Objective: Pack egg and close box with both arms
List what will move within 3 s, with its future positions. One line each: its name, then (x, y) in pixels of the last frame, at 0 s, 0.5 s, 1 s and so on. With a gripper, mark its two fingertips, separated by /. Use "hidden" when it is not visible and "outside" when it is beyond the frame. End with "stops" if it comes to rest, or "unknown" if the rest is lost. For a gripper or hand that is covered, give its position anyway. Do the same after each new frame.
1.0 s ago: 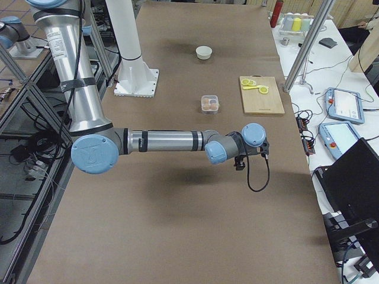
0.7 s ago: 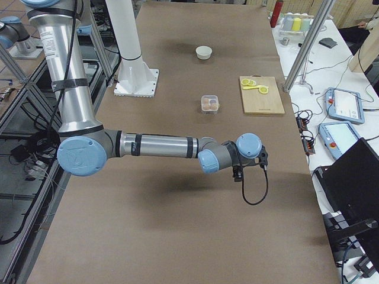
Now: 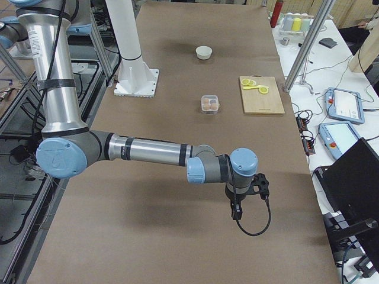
robot's right gripper: (231, 194)/(234, 215) (230, 192)/(233, 213) (229, 189)/(232, 210) (229, 189)/(232, 210) (229, 187)/(231, 208) (228, 184)/(230, 205) (228, 181)/(231, 202)

